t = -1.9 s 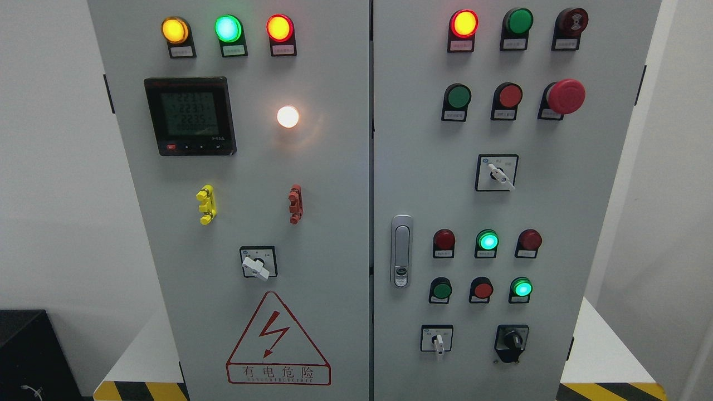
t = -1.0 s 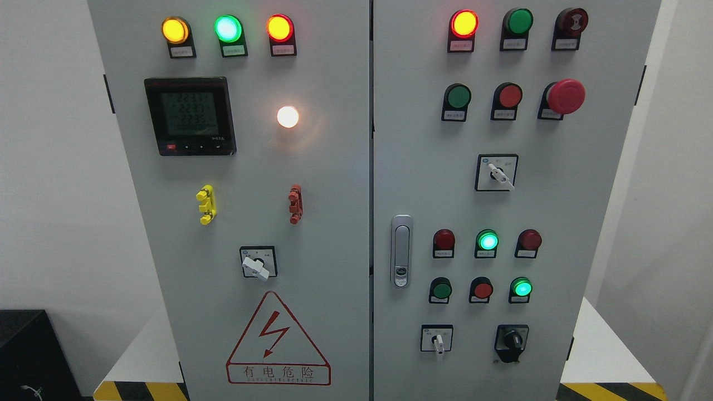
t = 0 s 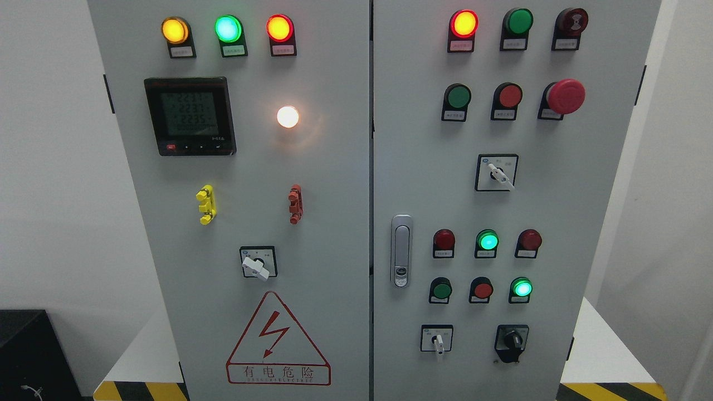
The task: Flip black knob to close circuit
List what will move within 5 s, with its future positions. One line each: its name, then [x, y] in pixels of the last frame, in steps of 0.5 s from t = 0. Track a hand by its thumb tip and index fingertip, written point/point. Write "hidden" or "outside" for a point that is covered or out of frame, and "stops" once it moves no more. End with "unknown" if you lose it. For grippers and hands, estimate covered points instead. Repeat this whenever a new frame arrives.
right robot hand: outside outside outside outside outside [505, 392]/[545, 387] [509, 380]/[549, 374] [514, 368]/[554, 361] [513, 361]/[555, 355] [509, 357]/[551, 352] [506, 356]/[548, 351]

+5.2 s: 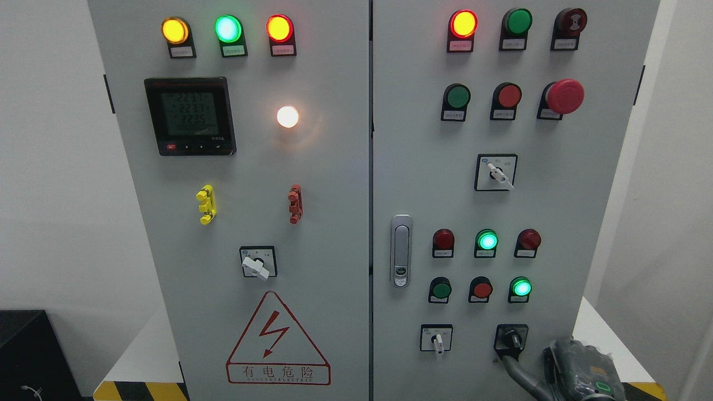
right robot hand: [505, 356]/[547, 352] [505, 356]/[547, 353] [505, 355]/[547, 353] [506, 354]/[549, 352] [510, 355]/[553, 352] [514, 355]/[556, 352] [517, 355]/[559, 351] [520, 355]/[563, 351] [518, 355]/[561, 351] [512, 355]/[553, 351] [505, 357]/[545, 352]

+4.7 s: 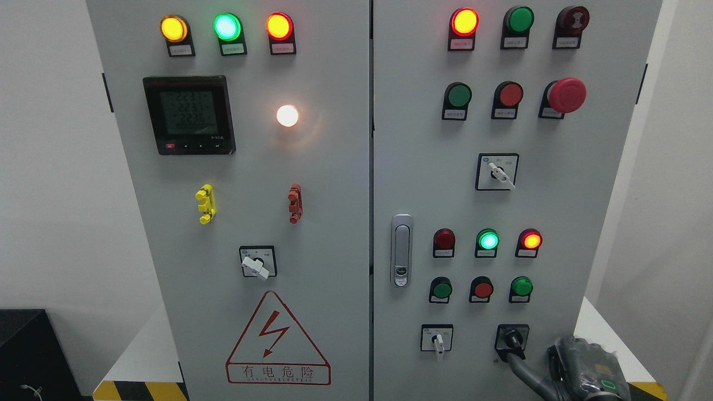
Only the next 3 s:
right robot hand: [509, 355]/[550, 351] [501, 357]/[542, 353] [496, 362]/[536, 357] [497, 378]/[536, 371] [504, 395]/[535, 390] [502, 400]/[522, 396] [507, 400]/[526, 396]

